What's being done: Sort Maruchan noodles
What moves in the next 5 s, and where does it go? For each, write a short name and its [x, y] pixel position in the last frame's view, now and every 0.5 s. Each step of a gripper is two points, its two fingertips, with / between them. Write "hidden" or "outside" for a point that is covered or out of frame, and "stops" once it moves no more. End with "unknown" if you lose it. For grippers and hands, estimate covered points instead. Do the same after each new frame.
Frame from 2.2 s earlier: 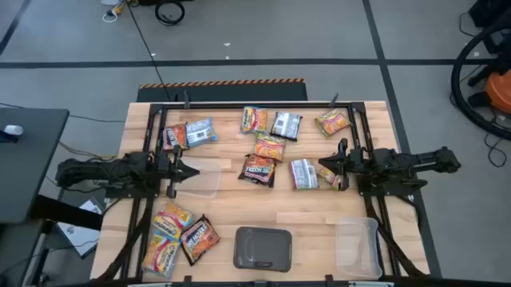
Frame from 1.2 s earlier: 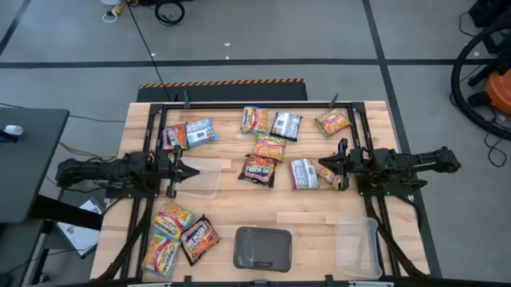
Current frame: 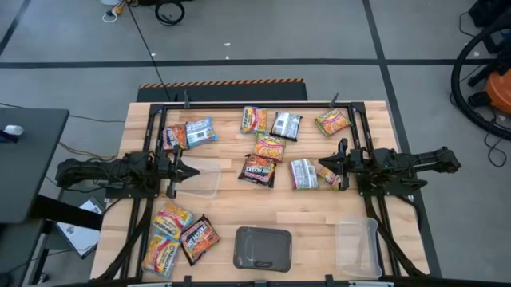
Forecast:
pink and green noodle packet: [333, 171] [333, 171] [333, 171] [333, 171] [333, 170] [333, 170] [334, 170] [338, 177] [349, 210] [360, 243] [361, 260]
robot's right gripper: [318, 161]/[318, 160] [318, 156]/[319, 154] [317, 159]/[317, 158] [317, 186]/[317, 186] [329, 185]/[333, 179] [330, 185]/[336, 178] [333, 179]/[334, 178] [340, 182]/[340, 182] [358, 217]/[358, 217] [376, 249]/[376, 249] [368, 271]/[368, 271]

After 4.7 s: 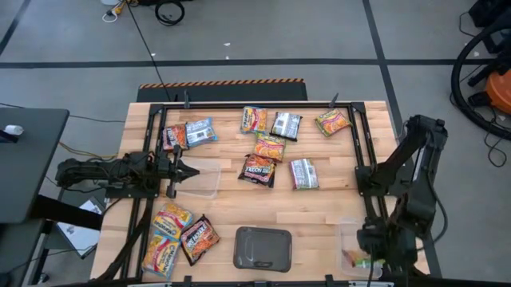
pink and green noodle packet: [364, 257] [360, 262] [357, 261] [356, 256] [356, 255] [356, 255] [356, 255] [356, 257] [356, 251] [363, 224] [361, 224]
robot's right gripper: [374, 262]/[374, 261] [366, 275]/[366, 275] [365, 273]/[365, 271] [363, 273]/[362, 267] [355, 248]/[354, 239] [354, 244]/[353, 235] [354, 243]/[353, 234] [353, 244]/[351, 236] [354, 236]/[354, 235] [371, 218]/[371, 218] [364, 218]/[364, 217]

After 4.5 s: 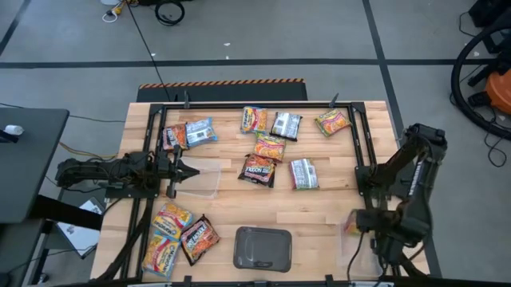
pink and green noodle packet with white label: [303, 174] [303, 174] [303, 174] [303, 174] [303, 174] [303, 174] [303, 174] [303, 174] [303, 173] [306, 174] [321, 199]
robot's right gripper: [371, 218]/[371, 218] [364, 218]/[364, 217] [365, 225]/[365, 225] [367, 216]/[367, 215] [372, 227]/[372, 227] [358, 220]/[358, 214] [311, 209]/[311, 196] [306, 194]/[305, 182] [306, 187]/[306, 177] [305, 178]/[305, 173] [306, 183]/[306, 182]

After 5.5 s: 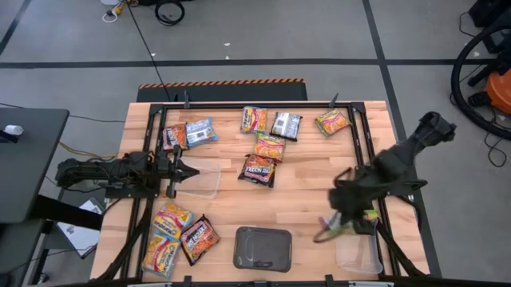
pink and green noodle packet with white label: [336, 223] [346, 236] [356, 249] [358, 252] [358, 252] [358, 252] [358, 252] [358, 254] [359, 257] stops
robot's right gripper: [342, 226]/[342, 225] [367, 257]/[366, 257] [359, 264]/[359, 264] [362, 267]/[360, 263] [356, 266]/[352, 261] [353, 269]/[347, 262] [357, 266]/[349, 257] [354, 265]/[353, 264] [359, 261]/[359, 261] [357, 259]/[357, 258] [360, 264]/[359, 264]

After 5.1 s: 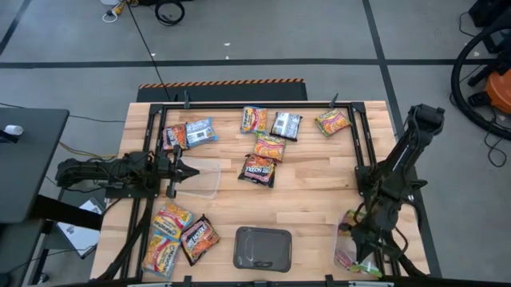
pink and green noodle packet with white label: [357, 260] [353, 255] [351, 253] stops
pink and green noodle packet: [333, 122] [333, 122] [333, 122] [333, 122] [333, 122] [333, 122] [334, 120] [335, 134] [340, 192] [351, 227] [359, 245]
robot's right gripper: [359, 265]/[358, 264] [355, 264]/[352, 261] [348, 245]/[343, 239] [325, 170]/[327, 161] [320, 138]/[326, 131] [327, 132]/[332, 126] [327, 132]/[330, 129] [323, 143]/[323, 143] [344, 197]/[344, 197] [369, 242]/[369, 242] [369, 243]/[369, 243]

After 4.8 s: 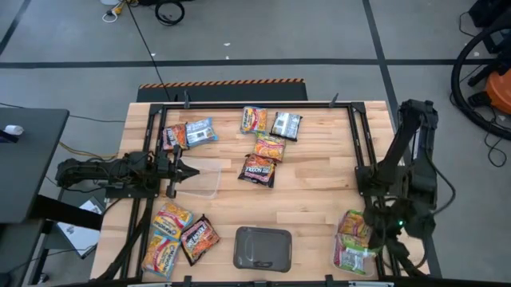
pink and green noodle packet with white label: [350, 253] [344, 250] stops
pink and green noodle packet: [359, 245] [358, 244] [354, 240] [351, 231] [351, 225] stops
robot's right gripper: [370, 249]/[370, 249] [377, 252]/[377, 252] [363, 246]/[363, 246] [361, 234]/[361, 232] [362, 215]/[362, 212] [349, 244]/[347, 240] [351, 265]/[344, 258] [347, 263]/[338, 256] [342, 259]/[341, 258] [348, 251]/[347, 251] [351, 241]/[351, 241]

